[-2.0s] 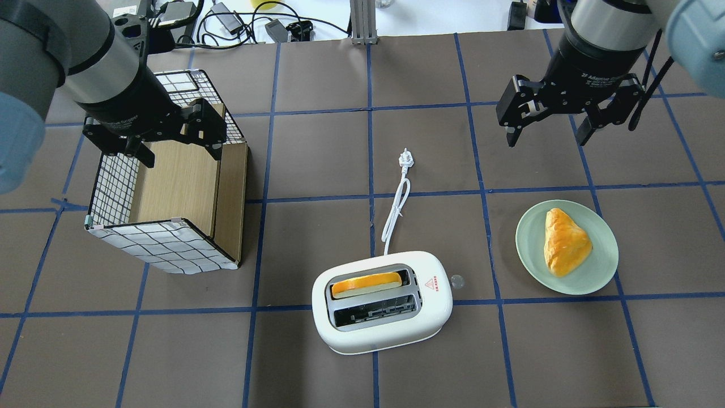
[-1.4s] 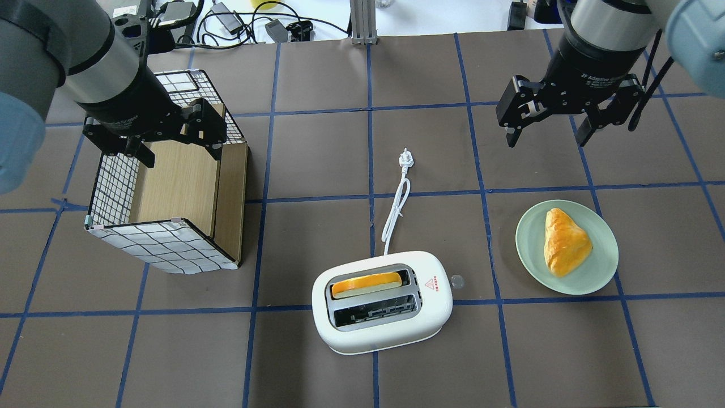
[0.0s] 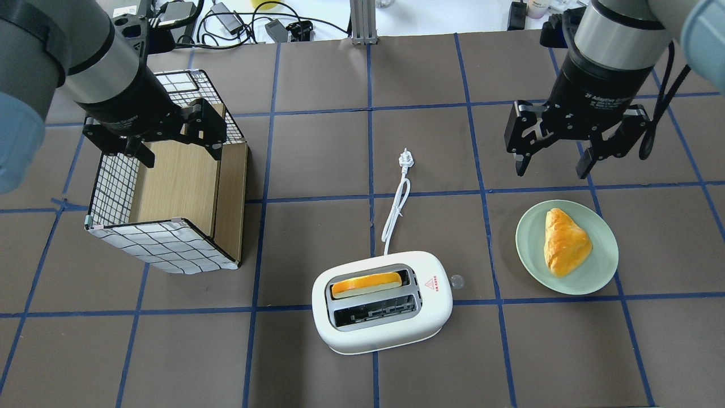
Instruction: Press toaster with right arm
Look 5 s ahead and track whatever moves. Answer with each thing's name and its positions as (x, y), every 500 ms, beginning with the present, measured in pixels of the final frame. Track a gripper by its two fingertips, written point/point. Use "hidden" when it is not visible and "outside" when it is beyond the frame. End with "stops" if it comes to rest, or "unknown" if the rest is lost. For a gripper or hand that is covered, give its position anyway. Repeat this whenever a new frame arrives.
robot's right gripper: (530, 202)/(575, 205) (542, 243)/(543, 243) (505, 262)/(505, 262) (480, 281)/(480, 281) (467, 295)/(467, 295) (461, 277)/(461, 277) (460, 284)/(461, 284) (459, 288)/(460, 288) stops

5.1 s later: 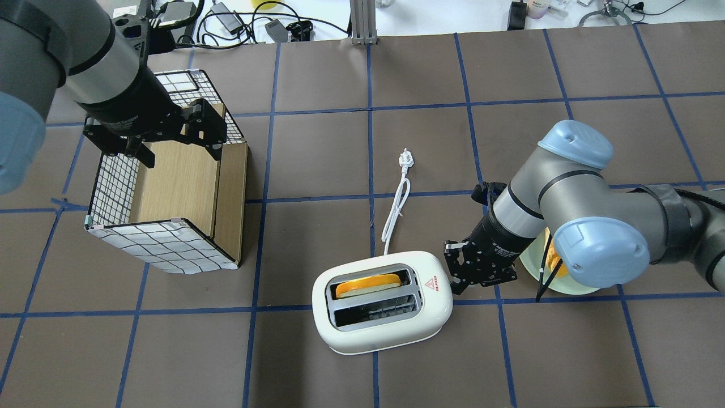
robot's right gripper: (456, 289)/(456, 289) (456, 290)/(456, 290) (461, 275)/(461, 275) (477, 244)/(477, 244) (492, 196)/(494, 197) (497, 141)/(539, 145) (515, 125)/(579, 120) (514, 125)/(579, 121) (513, 112)/(579, 107) (513, 108)/(577, 98) (514, 105)/(578, 98)

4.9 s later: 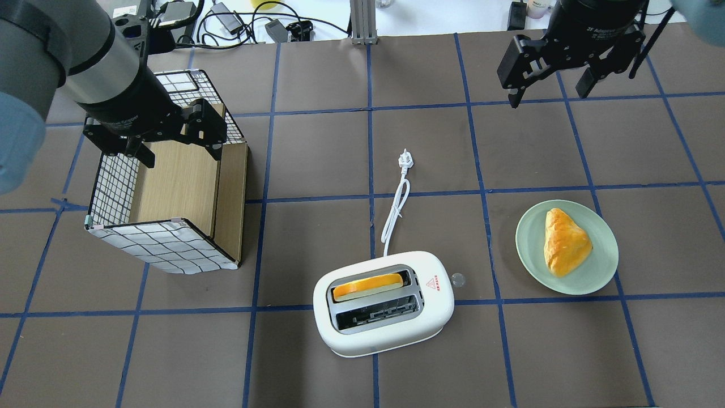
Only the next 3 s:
robot's right gripper: (515, 103)/(578, 95) (516, 137)/(575, 133) (524, 135)/(588, 129) (522, 134)/(586, 131) (525, 130)/(589, 127) (518, 126)/(581, 124) (515, 125)/(578, 125)

